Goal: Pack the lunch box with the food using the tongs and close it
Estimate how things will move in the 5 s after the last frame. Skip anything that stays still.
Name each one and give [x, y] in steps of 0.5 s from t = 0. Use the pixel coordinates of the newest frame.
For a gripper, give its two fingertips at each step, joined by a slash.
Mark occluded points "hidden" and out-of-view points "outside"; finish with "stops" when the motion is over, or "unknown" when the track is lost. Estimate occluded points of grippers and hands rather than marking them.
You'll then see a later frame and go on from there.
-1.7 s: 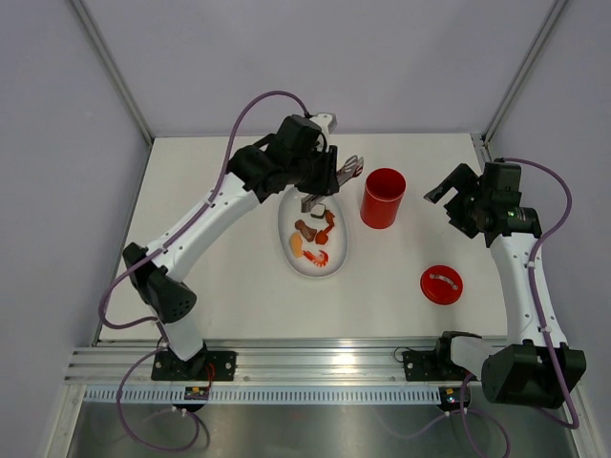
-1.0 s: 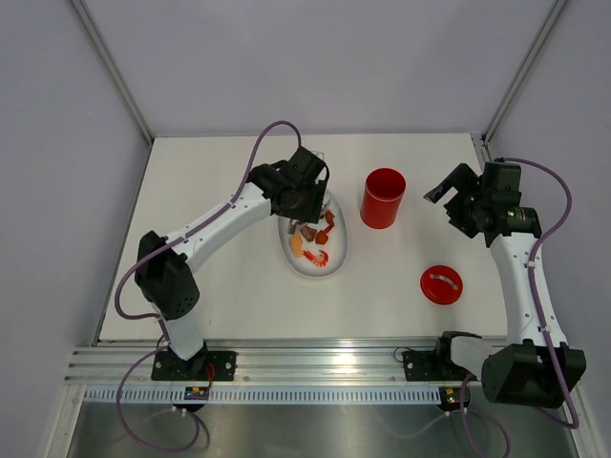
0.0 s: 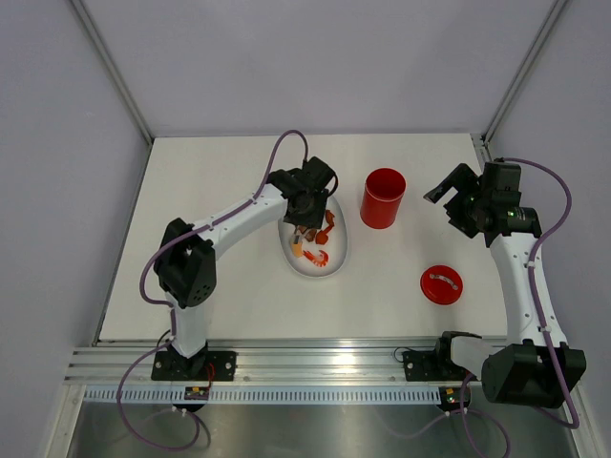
metal tongs: [308, 221] [309, 207] [338, 182] [361, 187] [362, 188] [326, 192] [314, 216] [317, 225] [317, 227] [316, 221] [333, 191]
black and white sushi roll: hidden [323, 191] [357, 162] [380, 173] hidden hidden hidden hidden hidden hidden hidden
orange-brown chicken wing: [329, 218] [329, 218] [329, 218] [329, 218] [329, 218] [329, 218] [329, 218] [329, 217] [328, 213] [327, 206] [350, 167]
left gripper: [318, 227]/[300, 221] [315, 213]/[301, 205] [338, 192]/[328, 182] [359, 196]/[350, 186] [361, 197]/[351, 187] [327, 204]/[318, 194] [320, 223]/[306, 217] [324, 231]/[308, 226] [323, 231]/[310, 228] [323, 226]/[309, 222] [336, 199]/[324, 193]

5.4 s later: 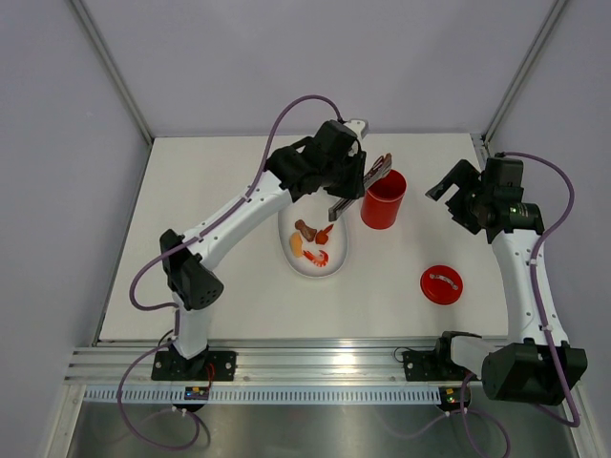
metal tongs: [362, 185] [362, 194] [345, 196] [310, 230] [306, 242] [308, 246] [309, 250] [309, 246] [311, 226] [347, 184] [344, 187]
red-orange drumstick: [323, 236] [323, 236] [323, 236] [323, 236] [323, 236] [323, 236] [324, 234] [324, 231] [327, 207] [371, 159] hidden
left gripper: [361, 196]/[351, 187] [362, 202]/[353, 190] [345, 205]/[336, 194] [312, 238]/[302, 228] [309, 251]/[297, 240] [314, 254]/[300, 245] [316, 255]/[303, 247] [314, 252]/[303, 244] [314, 233]/[303, 226] [346, 196]/[336, 186] [344, 198]/[333, 189]

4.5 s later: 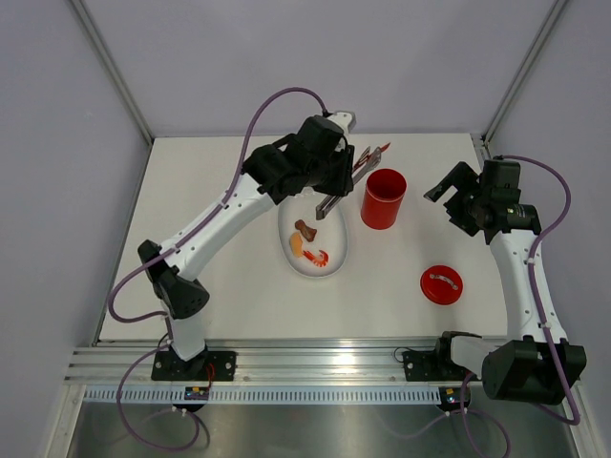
metal tongs: [349, 181] [343, 188] [337, 194] [331, 201] [325, 207] [319, 213] [313, 220] [307, 226] [301, 233] [295, 239] [291, 244]
left gripper: [348, 193]/[339, 183] [343, 199]/[333, 189] [338, 204]/[327, 196] [333, 210]/[321, 202] [328, 216]/[315, 208] [323, 222]/[309, 214] [318, 228]/[303, 221] [312, 234]/[297, 227] [307, 239]/[291, 233] [302, 245]/[285, 239] [298, 250]/[280, 244]

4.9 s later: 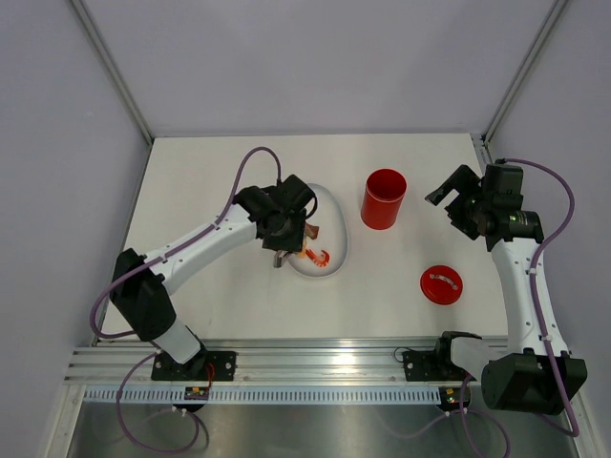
metal tongs: [290, 244] [293, 244] [297, 243] [300, 242] [303, 242] [307, 239] [311, 238] [313, 238] [313, 236] [314, 231] [319, 220]
light orange food slice: [301, 245] [304, 243] [308, 241] [312, 239] [315, 237] [318, 235] hidden hidden hidden hidden [335, 207]
left gripper: [298, 250]/[280, 244] [301, 250]/[283, 243] [304, 249]/[287, 241] [307, 249]/[291, 240] [310, 248]/[294, 239] [313, 248]/[297, 237] [318, 248]/[302, 236] [320, 248]/[305, 237] [319, 246]/[306, 236] [320, 241]/[307, 231] [323, 227]/[311, 217]

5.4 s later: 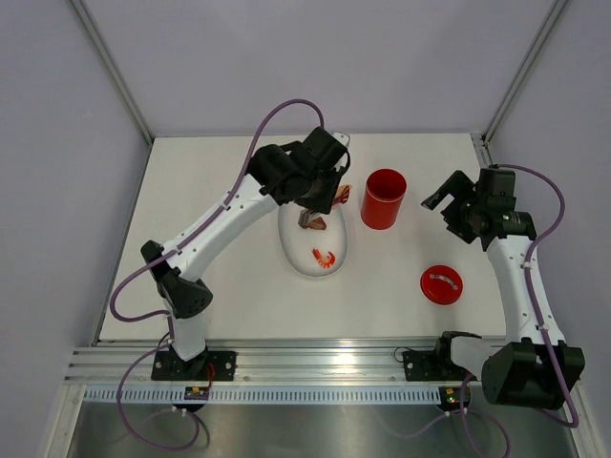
metal tongs: [325, 205] [347, 196] [363, 188] [369, 184] [365, 183] [324, 186] [248, 195] [245, 218] [244, 229] stops
light orange food slice: [341, 195] [364, 188] [381, 180] [387, 182] [390, 195] stops
left gripper: [327, 212]/[316, 201] [347, 204]/[337, 194] [362, 197]/[352, 186] [368, 193]/[358, 181] [365, 192]/[355, 180] [327, 194]/[316, 186] [257, 200]/[239, 199] [261, 207]/[232, 210] [259, 209]/[225, 213] [254, 205]/[220, 210] [255, 208]/[220, 212]
right gripper: [423, 204]/[449, 229] [423, 204]/[449, 229] [423, 204]/[449, 229] [423, 204]/[450, 228] [423, 204]/[450, 228] [423, 204]/[450, 228] [423, 206]/[450, 230] [424, 221]/[453, 245] [425, 240]/[456, 264] [422, 260]/[454, 284] [404, 262]/[438, 283]

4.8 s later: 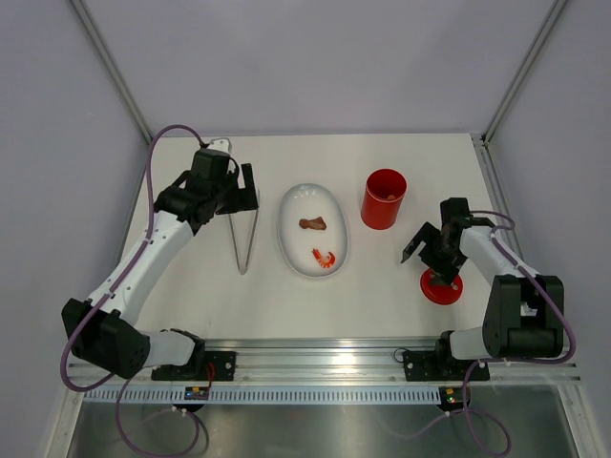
round red lid with handle: [441, 284] [444, 282] [448, 264] [445, 265] [429, 272] [424, 261] [428, 230] [406, 153] [386, 172] [387, 179] [387, 180]
left gripper: [255, 207]/[220, 212] [255, 209]/[220, 213] [255, 209]/[220, 213] [256, 210]/[221, 214] [256, 210]/[221, 214] [257, 212]/[221, 215] [257, 214]/[222, 217] [258, 217]/[222, 219] stops
right gripper: [402, 261]/[435, 282] [409, 263]/[444, 283] [417, 230]/[450, 249] [432, 236]/[463, 258] [412, 251]/[441, 272] [413, 249]/[432, 262] [423, 224]/[431, 229] [404, 148]/[412, 151] [384, 163]/[392, 166] [385, 169]/[392, 172] [386, 170]/[393, 173]

